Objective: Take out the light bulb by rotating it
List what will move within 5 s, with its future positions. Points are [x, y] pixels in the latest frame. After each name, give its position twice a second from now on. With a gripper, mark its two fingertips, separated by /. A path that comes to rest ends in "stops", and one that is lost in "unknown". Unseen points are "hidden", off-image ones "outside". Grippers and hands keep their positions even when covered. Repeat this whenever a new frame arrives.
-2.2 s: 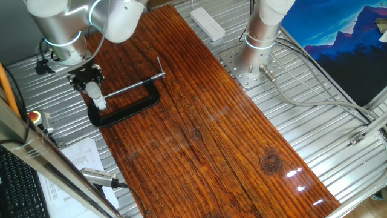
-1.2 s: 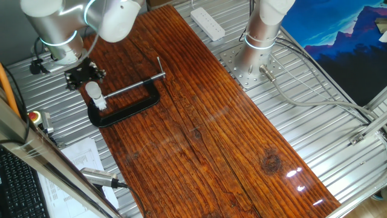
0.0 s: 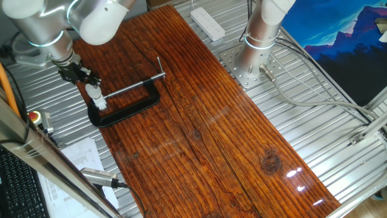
gripper: [95, 86]/[76, 83] [95, 87]/[79, 79] [94, 89]/[84, 78] [96, 90]/[88, 81] [98, 90]/[90, 81] [97, 92]/[91, 83] [97, 91]/[92, 84] [97, 90]/[91, 84] [98, 89]/[90, 85] stops

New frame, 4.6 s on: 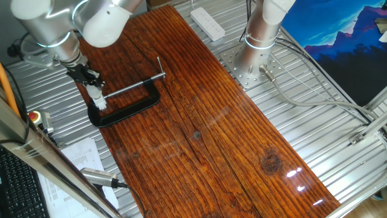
gripper: [99, 87]/[89, 86] [99, 86]/[88, 87] [99, 86]/[88, 88] [99, 85]/[87, 88] [98, 85]/[87, 87] [99, 83]/[84, 87] [97, 82]/[77, 85] [97, 85]/[79, 82] [94, 87]/[83, 81] [93, 88]/[85, 81] [95, 90]/[88, 82]

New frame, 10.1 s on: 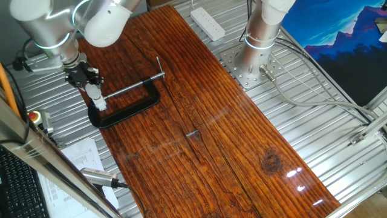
gripper: [98, 87]/[87, 89] [98, 86]/[87, 90] [98, 86]/[88, 91] [98, 86]/[88, 92] [97, 86]/[88, 92] [97, 85]/[88, 93] [96, 86]/[88, 94] [95, 87]/[85, 96] [98, 82]/[77, 98] [97, 85]/[77, 92] [96, 86]/[76, 87]

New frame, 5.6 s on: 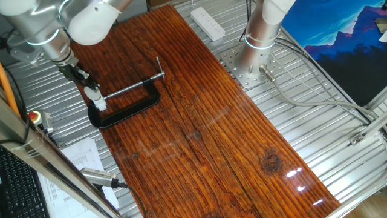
gripper: [96, 90]/[79, 83] [98, 94]/[85, 84] [97, 94]/[87, 85] [97, 94]/[88, 85] [96, 94]/[89, 86] [97, 93]/[90, 86] stops

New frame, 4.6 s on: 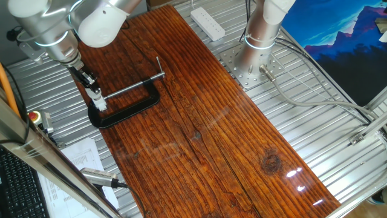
white light bulb: [93, 91] [94, 89] [95, 86] [97, 91] [102, 99] [107, 107] [110, 113] [110, 117] stops
gripper: [97, 91]/[90, 85] [99, 88]/[90, 83] [100, 85]/[90, 81] [102, 90]/[92, 85] [107, 96]/[97, 91] [113, 104]/[104, 99] [114, 110]/[104, 106] [115, 115]/[105, 110] stops

